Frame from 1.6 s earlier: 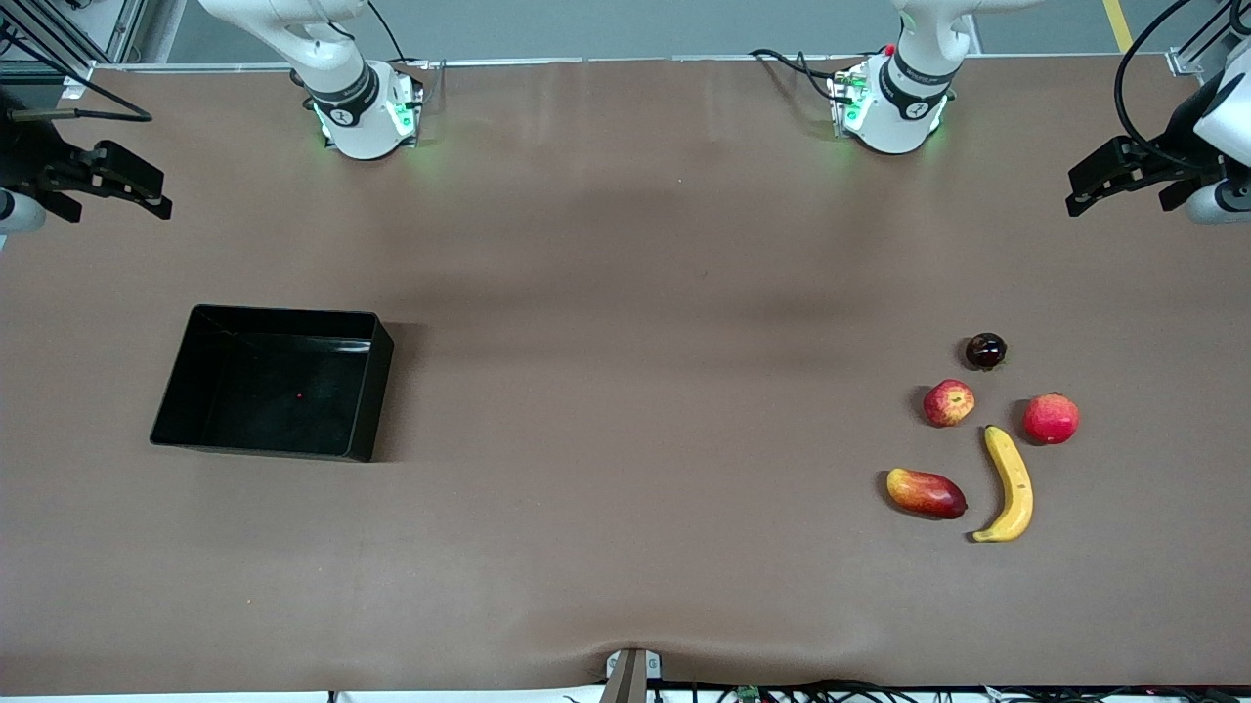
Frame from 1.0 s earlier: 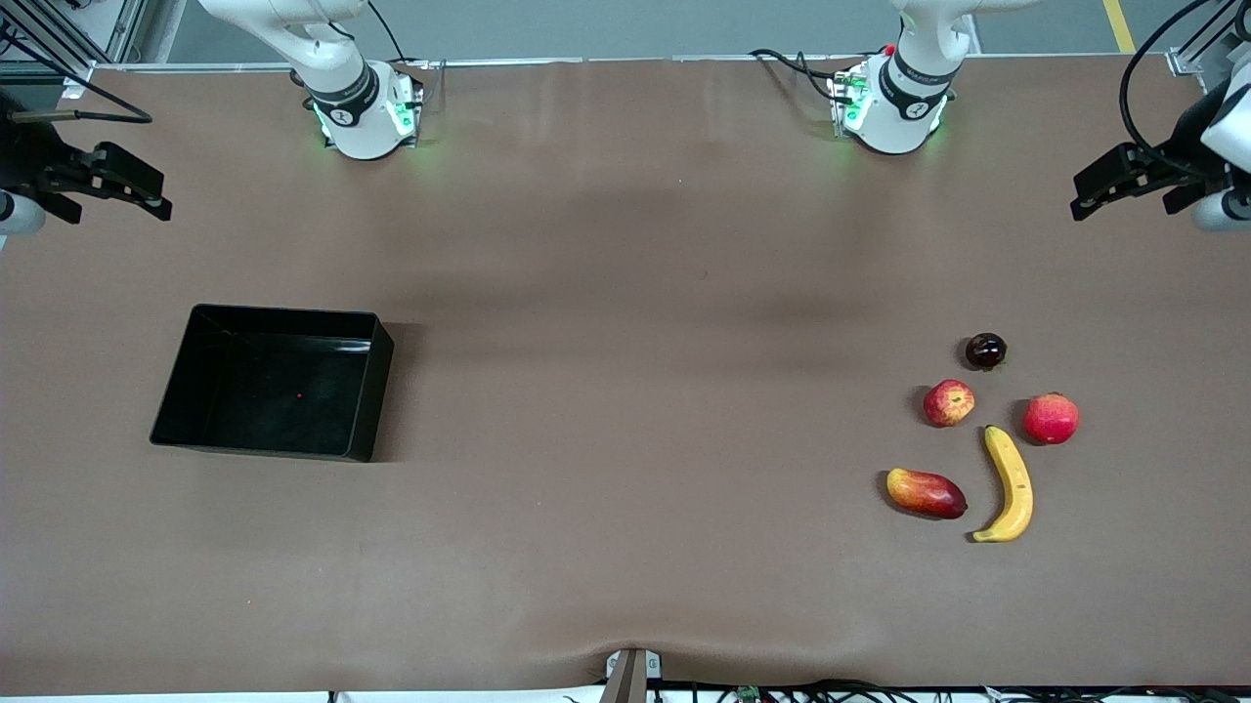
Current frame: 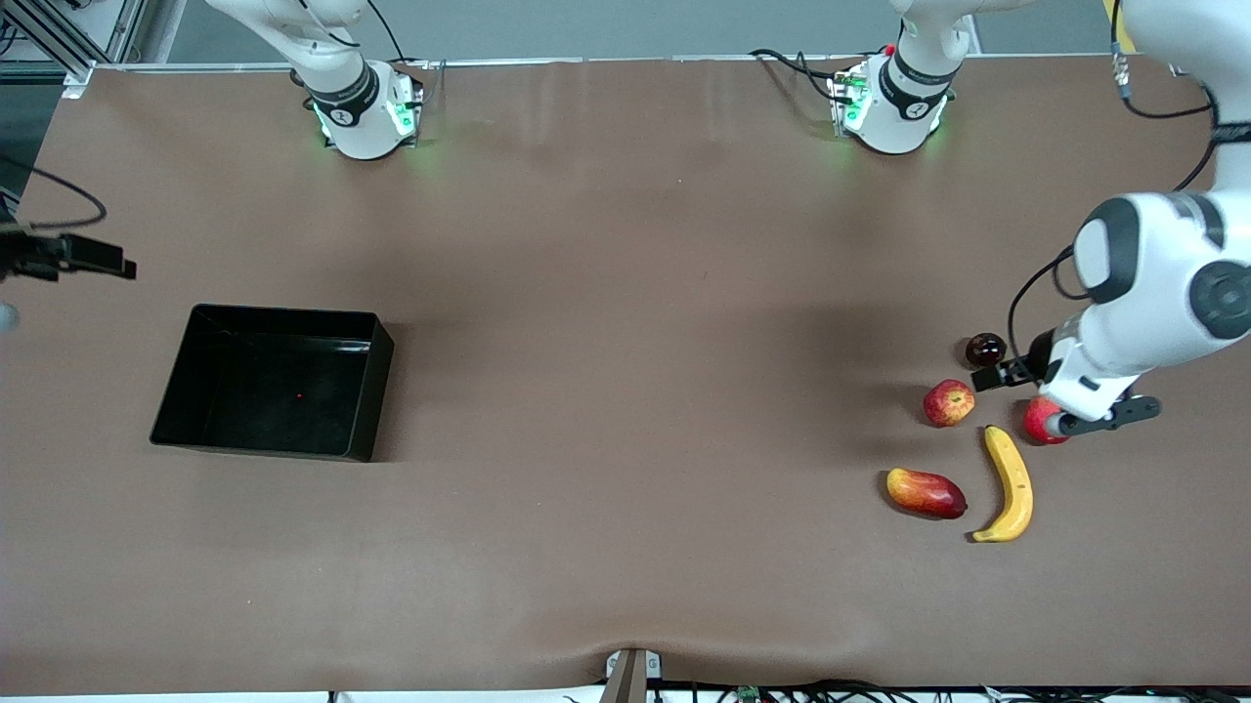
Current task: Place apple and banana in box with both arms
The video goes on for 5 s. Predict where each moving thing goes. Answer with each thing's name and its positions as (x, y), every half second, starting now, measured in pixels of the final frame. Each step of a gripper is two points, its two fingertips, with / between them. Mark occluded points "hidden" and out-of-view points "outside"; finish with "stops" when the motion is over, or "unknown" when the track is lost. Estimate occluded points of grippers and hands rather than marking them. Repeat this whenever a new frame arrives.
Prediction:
black box: (272, 383) (272, 383) (272, 383) (272, 383) (290, 371) (323, 355) (428, 353) (534, 364) (651, 354) (671, 351) (674, 351)
red-yellow apple: (948, 402) (948, 402) (948, 402) (948, 402) (950, 403) (960, 405) (970, 395) (948, 371) (860, 349) (813, 338) hidden
robot's left gripper: (979, 385)/(1035, 372) (955, 409)/(1002, 389) (953, 417)/(995, 394) (944, 420)/(986, 396) (934, 419)/(972, 396) (947, 425)/(975, 407) (975, 413)/(1007, 393) (934, 394)/(967, 369) (850, 371)/(884, 346) (749, 352)/(783, 331) (699, 331)/(733, 319)
robot's right gripper: (57, 271)/(129, 270) (82, 330)/(141, 331) (157, 369)/(206, 366) (179, 368)/(192, 368) (195, 364)/(198, 363) (227, 357)/(230, 356) (335, 352)/(338, 352) (437, 350)/(440, 350) (559, 334)/(562, 334) (582, 334)/(588, 334) (520, 354)/(564, 358)

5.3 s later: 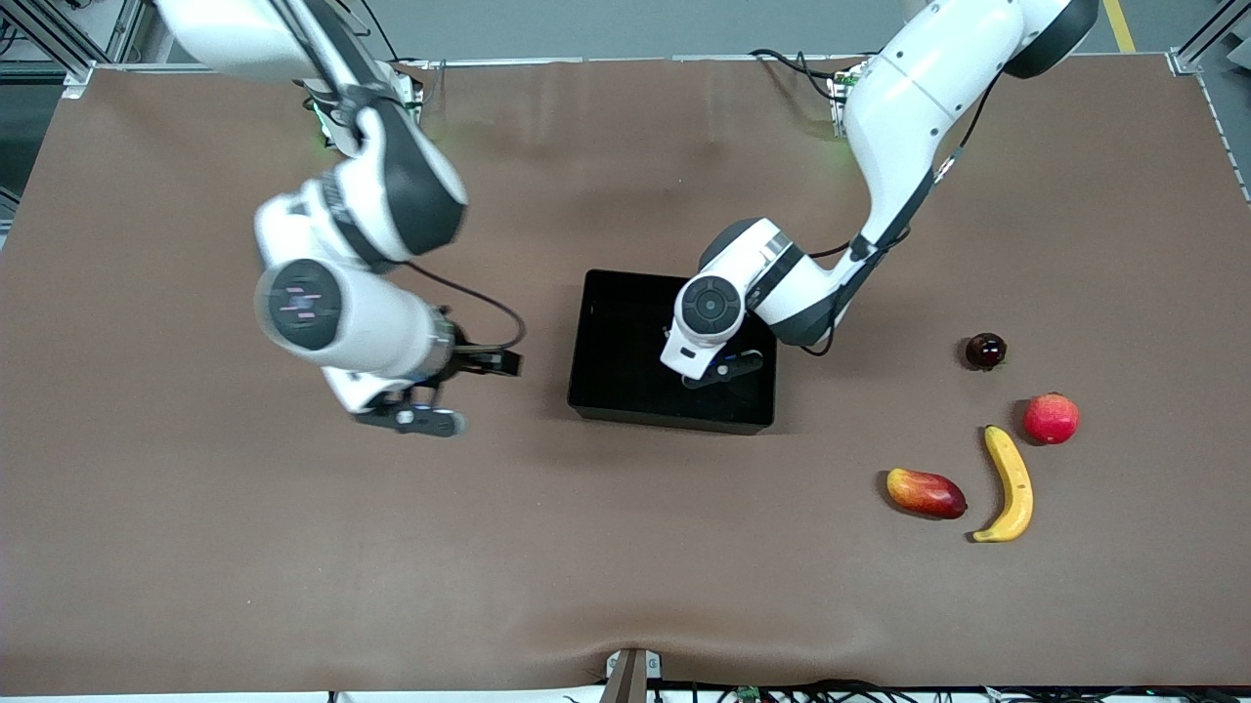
yellow banana: (1009, 484) (1009, 484) (1009, 484) (1009, 484) (1009, 484) (1009, 484) (1019, 487) (1038, 484) (957, 415) (810, 361) (745, 355)
robot's left gripper: (685, 332)/(719, 321) (673, 340)/(721, 325) (780, 389)/(839, 372) (907, 434)/(964, 418) (984, 465)/(1044, 462) (1010, 481)/(1061, 487) (1005, 487)/(1029, 490) (1029, 490)/(1050, 492) (952, 417)/(974, 415) (806, 357)/(827, 352) (697, 346)/(716, 339)
robot's right gripper: (449, 360)/(511, 368) (289, 354)/(355, 363) (70, 291)/(147, 305) (56, 222)/(137, 230) (56, 232)/(139, 232) (53, 229)/(136, 229) stops

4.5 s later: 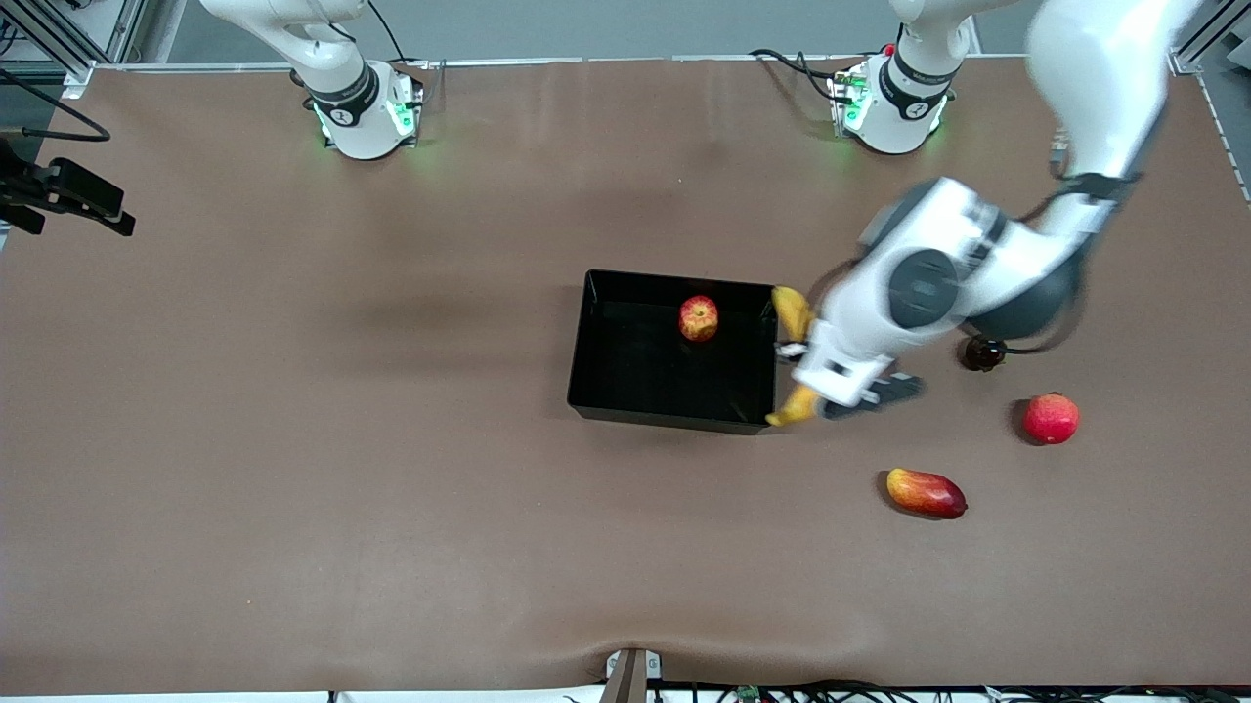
yellow banana: (798, 357) (740, 355) (683, 353) (640, 351) stops
robot's left gripper: (794, 354)/(815, 348) (692, 347)/(711, 340) (657, 352)/(675, 345) (636, 347)/(653, 340) (631, 366)/(665, 354) (716, 391)/(776, 373) (893, 398)/(964, 379) (984, 368)/(1062, 350) (1007, 338)/(1091, 325) (1039, 277)/(1125, 262) (1056, 235)/(1138, 220)

